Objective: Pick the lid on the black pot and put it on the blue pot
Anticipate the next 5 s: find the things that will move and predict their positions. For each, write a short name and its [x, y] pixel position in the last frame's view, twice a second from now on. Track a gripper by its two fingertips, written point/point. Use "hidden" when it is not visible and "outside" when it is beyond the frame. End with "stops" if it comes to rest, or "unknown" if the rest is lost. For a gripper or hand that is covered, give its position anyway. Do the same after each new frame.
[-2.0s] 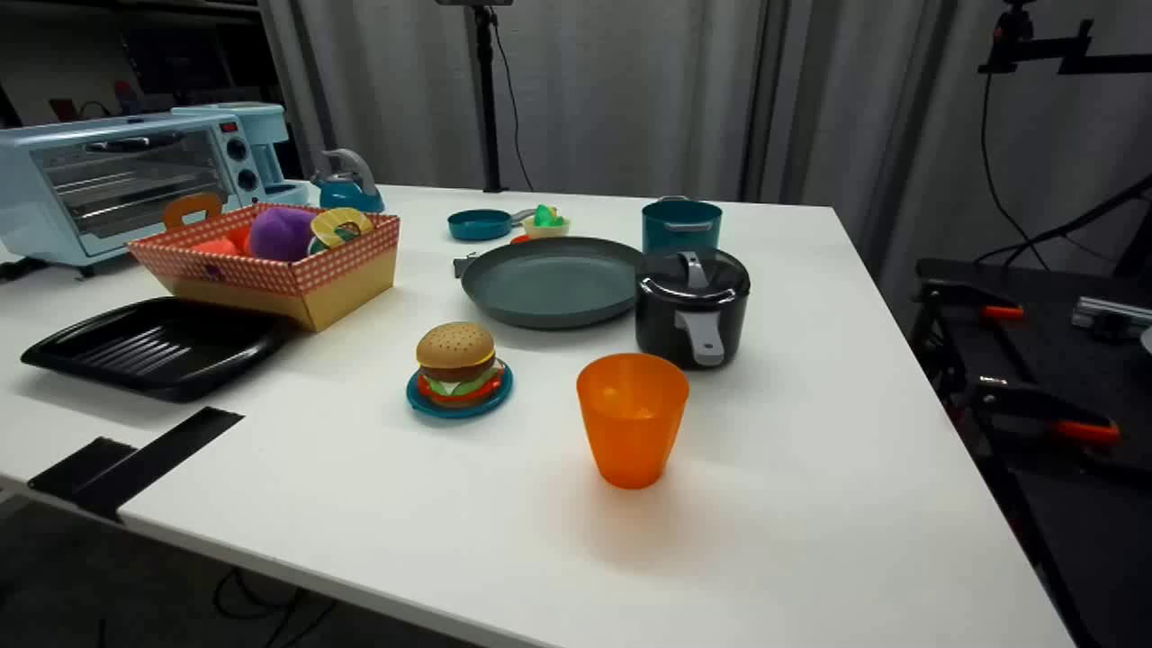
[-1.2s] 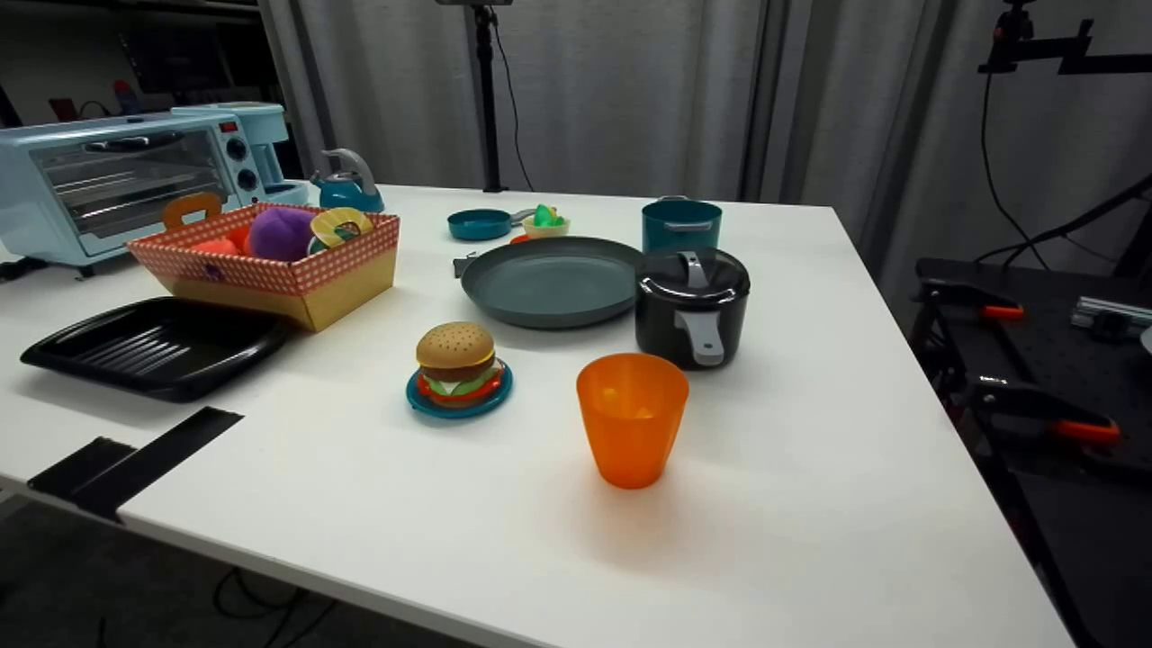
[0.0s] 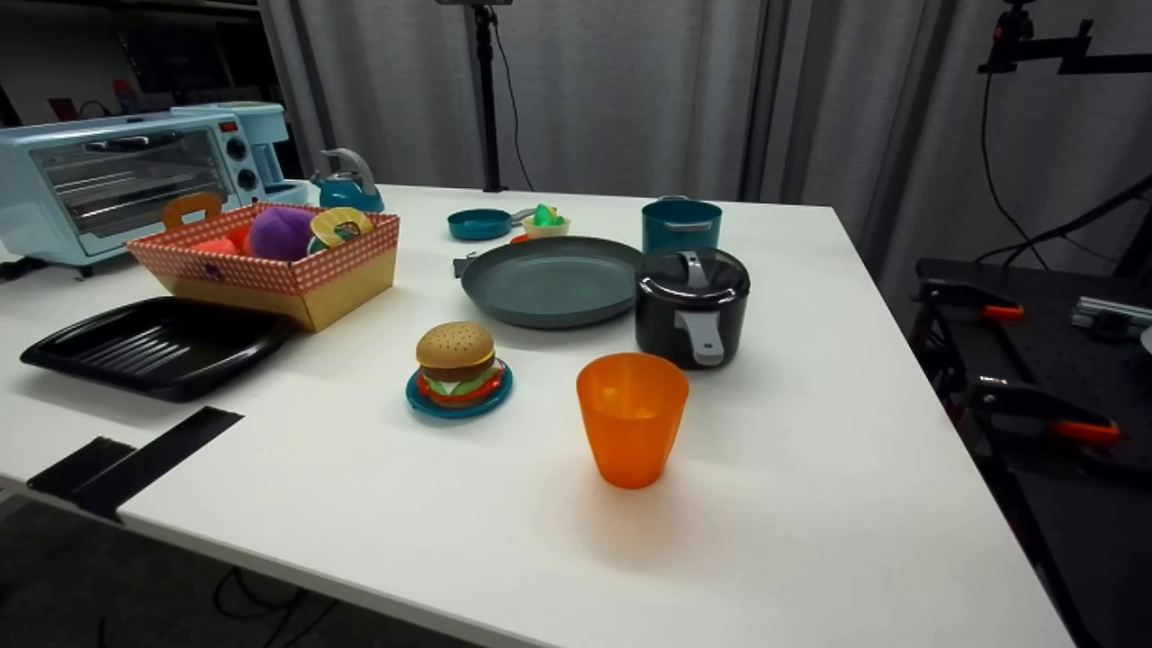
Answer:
gripper: outside [972, 19]/outside [877, 76]/[905, 72] [786, 106]/[786, 110] [706, 159]/[675, 170] [663, 226]/[612, 237] [660, 224]/[600, 239] [665, 227]/[593, 240] [668, 209]/[595, 217] [686, 239]/[608, 246] [699, 246]/[616, 249]

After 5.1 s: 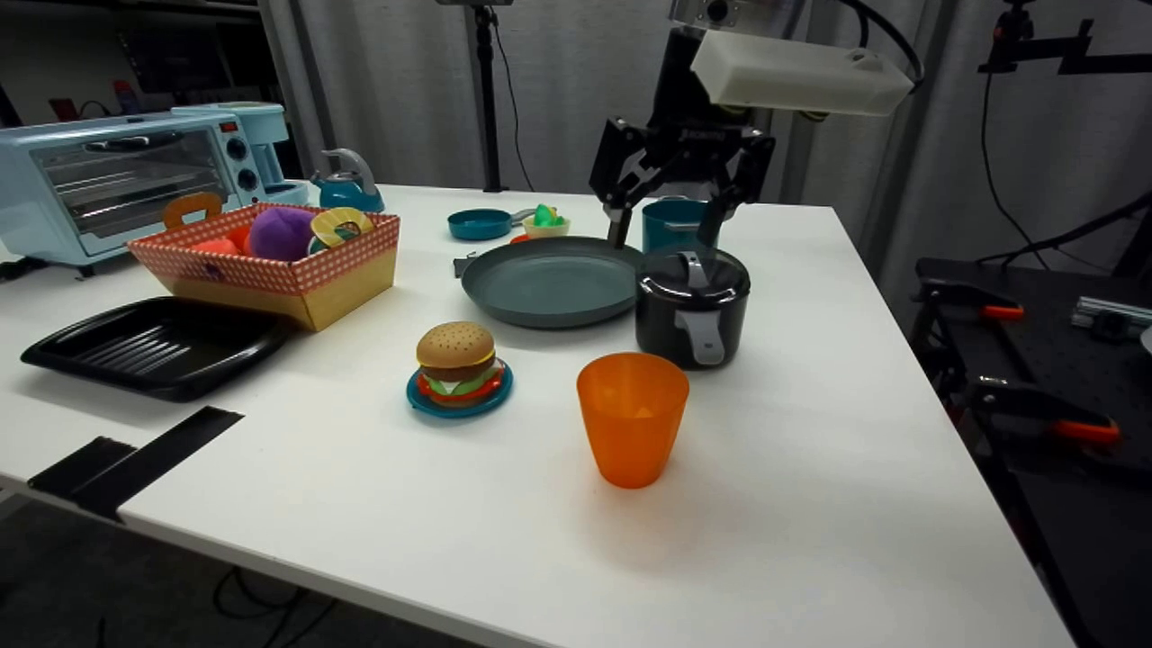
gray glass pot lid: [693, 274] [693, 274] [693, 274] [693, 274] [676, 272] [677, 267] [686, 213] [697, 135] [708, 57] [703, 85] [699, 122]
gripper: [701, 244]/[618, 246] [723, 238]/[642, 238] [729, 239]/[649, 236] [716, 255]/[638, 255] [692, 255]/[651, 255] [676, 250]/[664, 250] [674, 238]/[661, 237] [689, 143]/[677, 139] [711, 43]/[699, 38] [704, 78]/[693, 74] [698, 120]/[687, 117]

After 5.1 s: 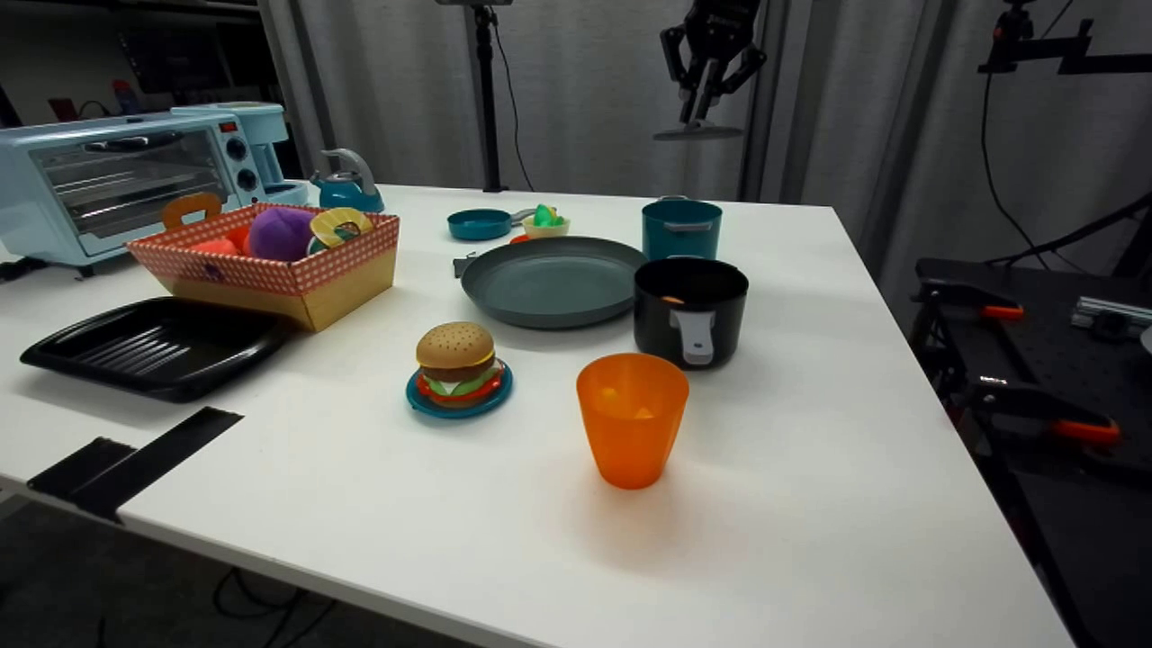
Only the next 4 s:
gray glass pot lid: [698, 131] [692, 160] [686, 189] [682, 209] stops
gripper: [698, 127]/[687, 125] [697, 149]/[687, 147] [686, 171]/[677, 170] [680, 178]/[670, 177] [702, 191]/[664, 191] [740, 190]/[682, 199] [811, 164]/[765, 192] [852, 138]/[828, 172] [858, 134]/[840, 170]

